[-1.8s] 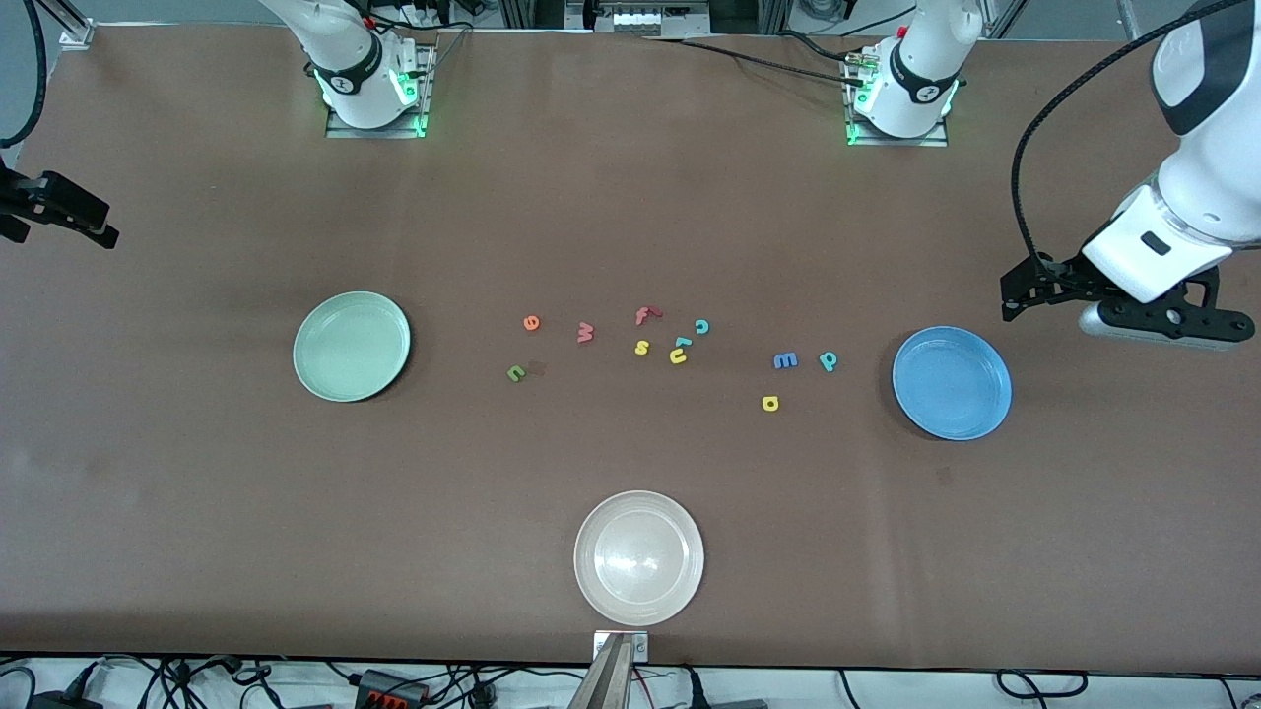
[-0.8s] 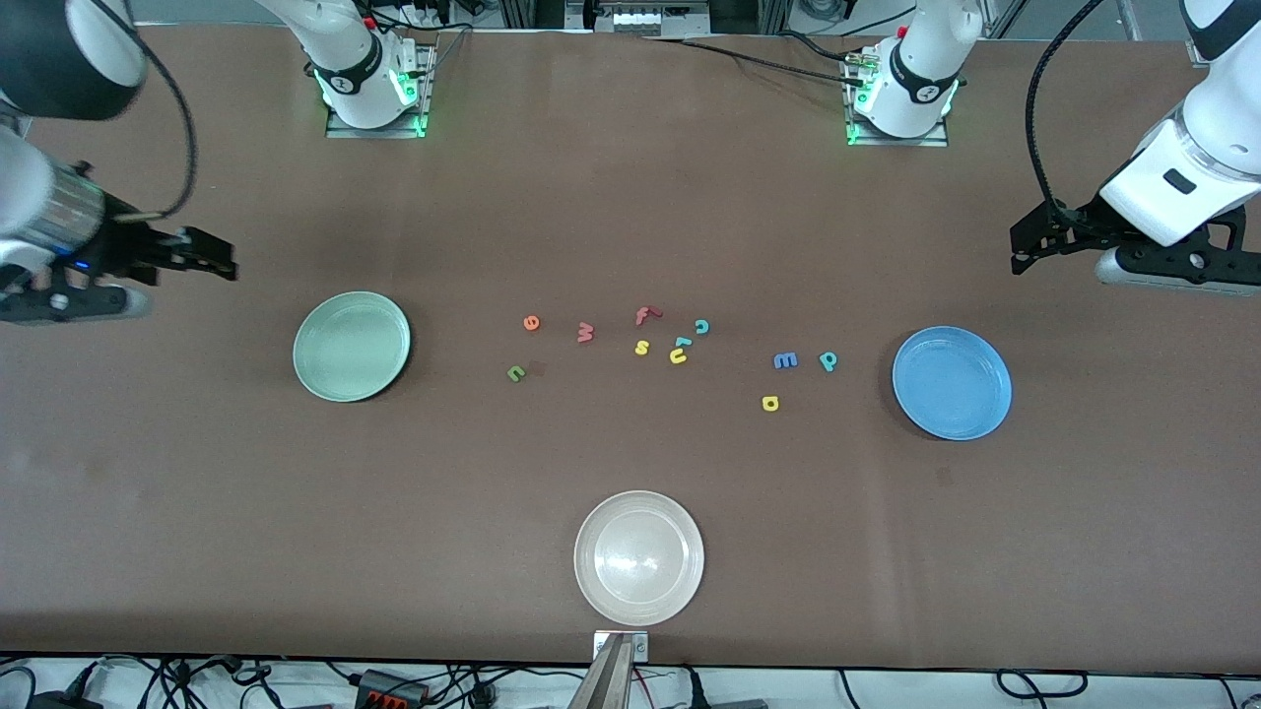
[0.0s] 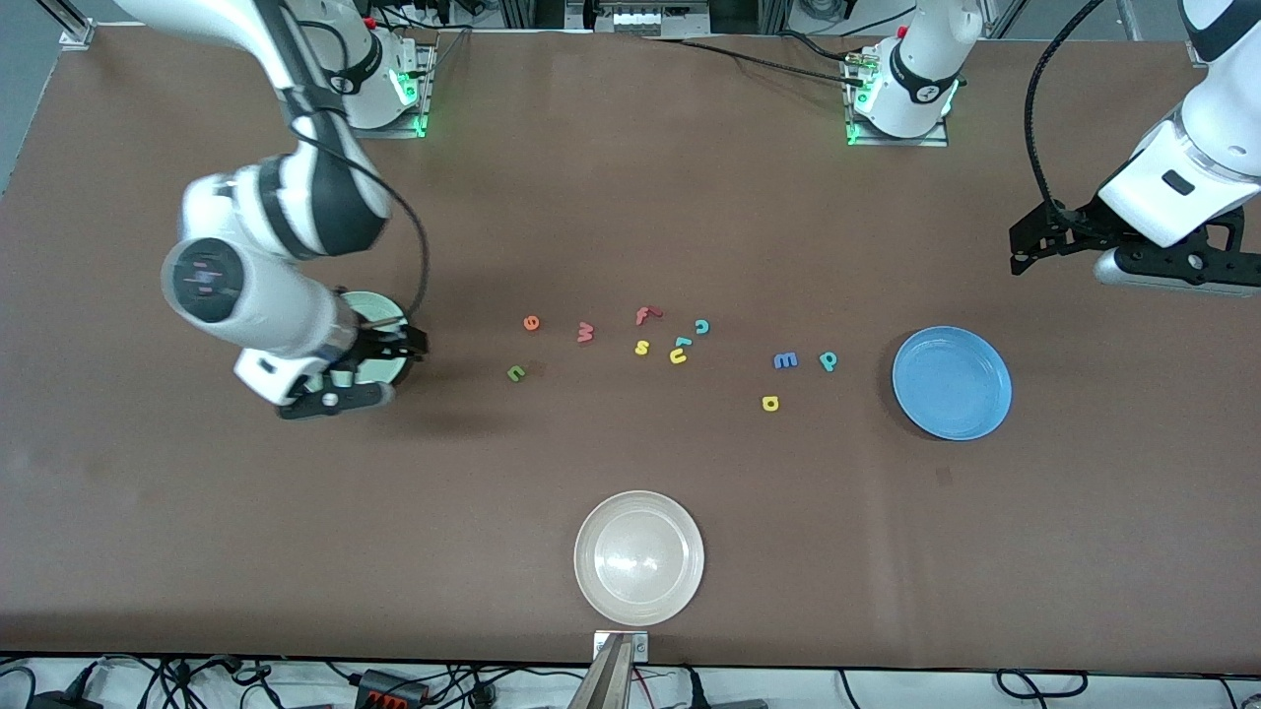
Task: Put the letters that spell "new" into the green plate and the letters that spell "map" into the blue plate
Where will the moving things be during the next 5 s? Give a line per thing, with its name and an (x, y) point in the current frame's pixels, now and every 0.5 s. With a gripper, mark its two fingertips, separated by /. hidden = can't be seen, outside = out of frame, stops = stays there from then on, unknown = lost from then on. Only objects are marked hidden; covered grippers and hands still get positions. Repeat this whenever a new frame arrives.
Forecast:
green letter n: (516, 372) (516, 372) (516, 372) hidden hidden hidden hidden hidden hidden hidden (359, 341)
robot's left gripper: (1016, 269)/(1097, 277) (1016, 269)/(1096, 277) (1015, 268)/(1096, 276) (1011, 266)/(1091, 274) (978, 278)/(1055, 289) (873, 340)/(934, 356) (778, 350)/(815, 391) (774, 327)/(791, 375) (780, 337)/(787, 385) (779, 345)/(783, 374) (782, 355)/(784, 368)
robot's right gripper: (355, 362)/(414, 353) (443, 370)/(485, 361) (485, 373)/(518, 356) (491, 380)/(521, 359) (495, 386)/(523, 365) (500, 382)/(525, 364) (505, 379)/(519, 369) (456, 371)/(470, 364) (331, 356)/(346, 352) (346, 338)/(360, 335) (330, 341)/(365, 336)

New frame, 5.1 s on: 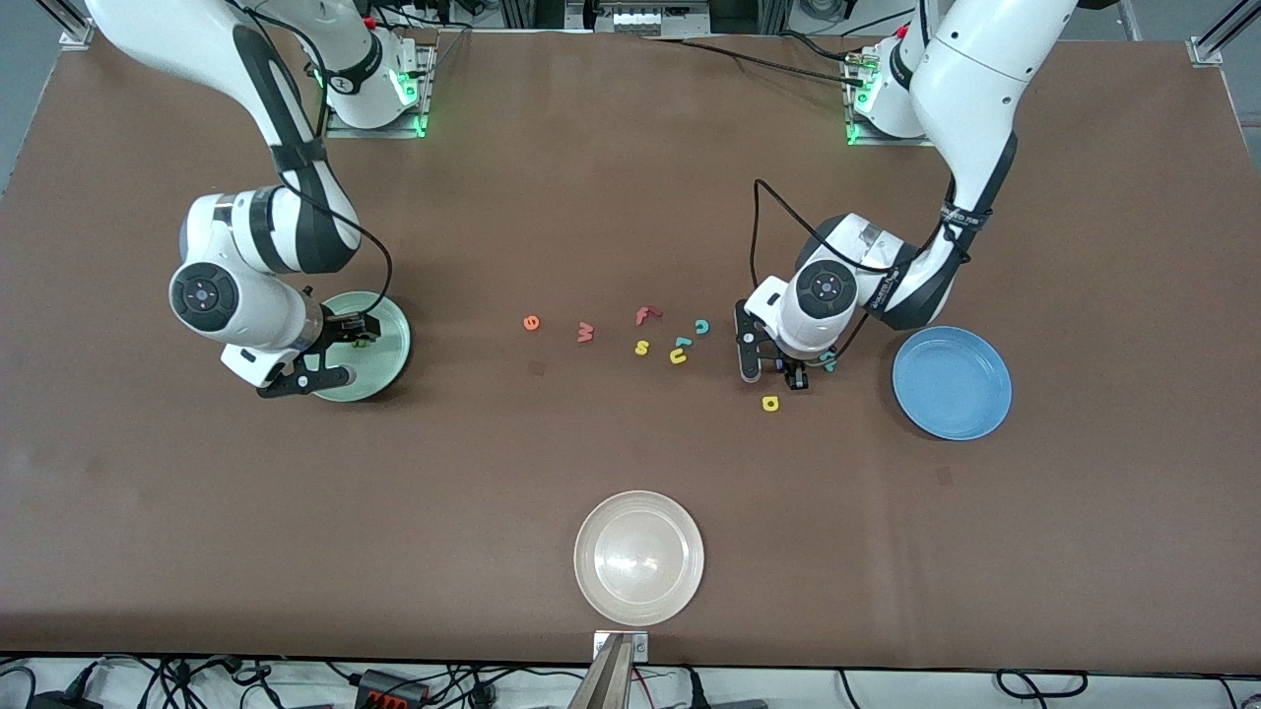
blue letter m: (784, 360) hidden hidden hidden (922, 378) (922, 378) (922, 378) (922, 378) (922, 378) hidden hidden
robot's left gripper: (784, 355)/(786, 369) (847, 350)/(854, 364) (919, 351)/(932, 361) (918, 370)/(933, 377) (895, 357)/(945, 373) (818, 340)/(870, 343) (807, 348)/(843, 351) (815, 359)/(832, 360) (828, 365)/(844, 366) (880, 371)/(898, 372) (955, 386)/(974, 389)
robot's right gripper: (324, 338)/(368, 331) (402, 326)/(450, 318) (477, 321)/(517, 312) (500, 321)/(533, 314) (513, 325)/(545, 319) (515, 324)/(545, 318) (521, 324)/(537, 322) (475, 338)/(490, 338) (356, 330)/(373, 330) (367, 326)/(383, 326) (357, 330)/(396, 331)

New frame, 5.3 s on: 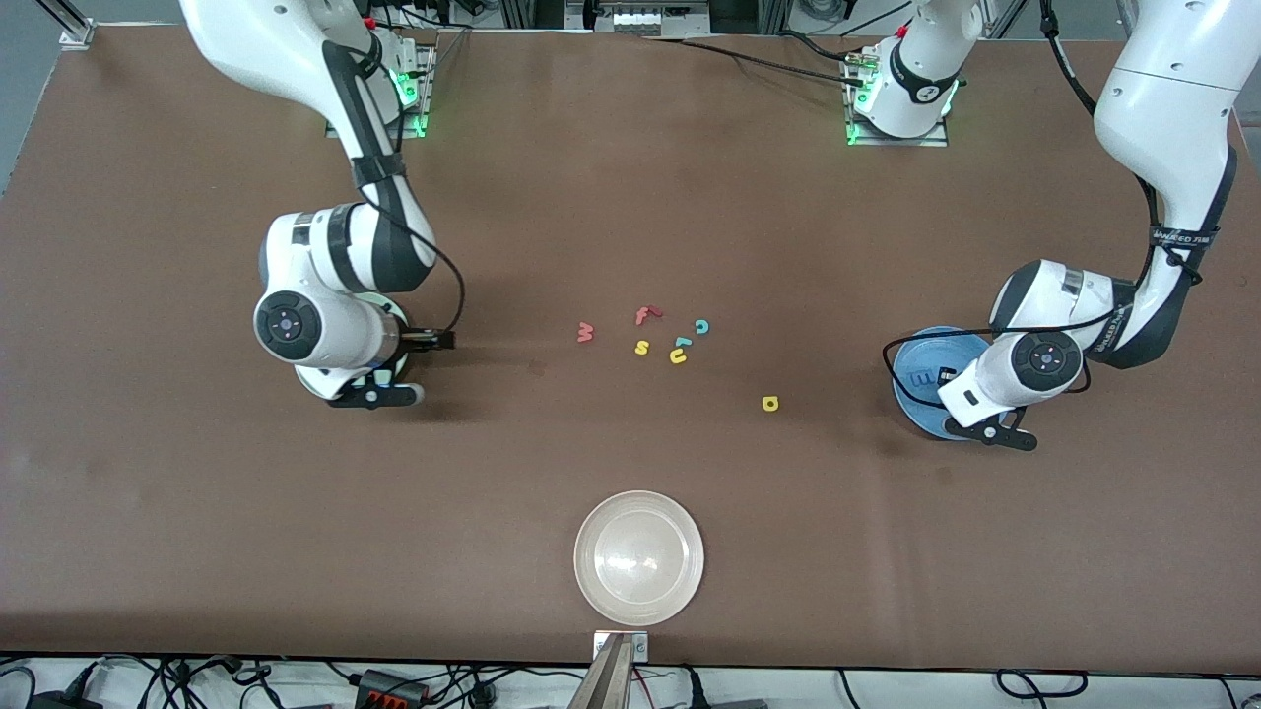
robot's left gripper: (957, 387)/(986, 393) (908, 388)/(964, 404) (784, 366)/(838, 383) (754, 378)/(805, 395) (744, 384)/(791, 395) (753, 391)/(785, 397) (761, 398)/(776, 401) (807, 409)/(822, 411) (896, 388)/(912, 390) (921, 381)/(956, 386) (920, 349)/(987, 361)
robot's right gripper: (390, 339)/(443, 338) (488, 333)/(529, 333) (550, 326)/(587, 334) (562, 325)/(596, 332) (568, 324)/(594, 330) (573, 325)/(587, 329) (521, 347)/(536, 351) (358, 350)/(375, 351) (314, 340)/(330, 340) (318, 337)/(333, 336) (305, 342)/(340, 342)

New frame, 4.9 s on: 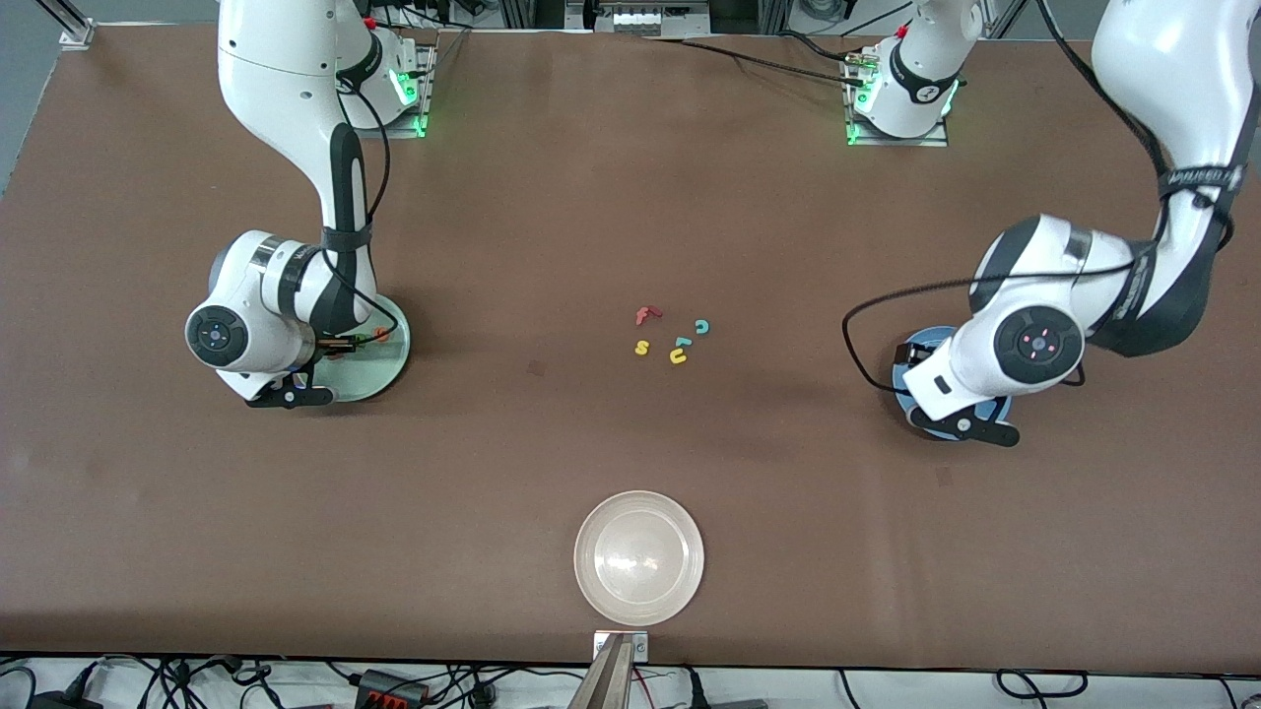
robot's left gripper: (915, 360)/(978, 372) (966, 289)/(1039, 306) (1040, 278)/(1118, 293) (1035, 272)/(1114, 276) (1017, 273)/(1094, 279) (1018, 274)/(1098, 281) (1037, 275)/(1118, 280) (1048, 264)/(1130, 269) stops
robot's right gripper: (315, 339)/(342, 339) (239, 338)/(297, 341) (242, 345)/(298, 351) (243, 351)/(305, 365) (45, 322)/(123, 340) outside/(46, 291) outside/(70, 276) (32, 277)/(115, 285) (71, 303)/(147, 309) (43, 284)/(123, 291) outside/(78, 278)

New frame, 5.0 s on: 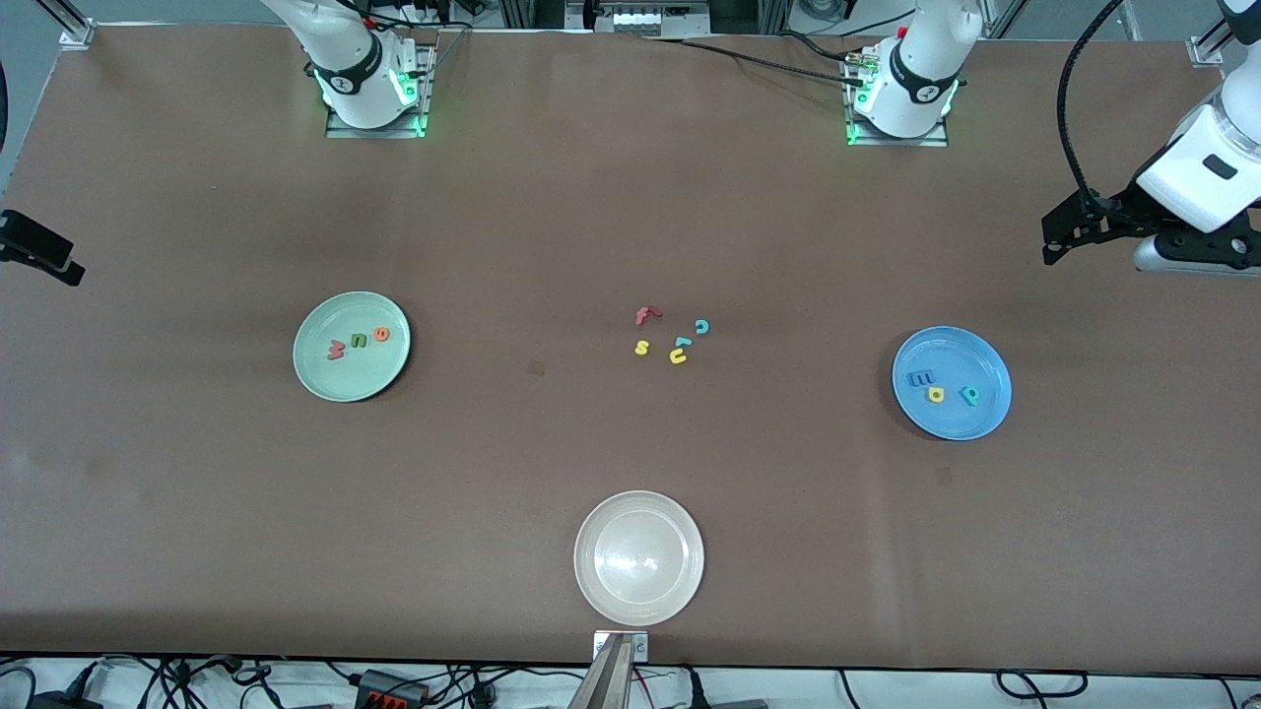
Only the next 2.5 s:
robot's right gripper: outside/(78, 278) (5, 252)/(86, 262) (12, 247)/(93, 257) (20, 245)/(99, 255) (25, 245)/(104, 255) unknown

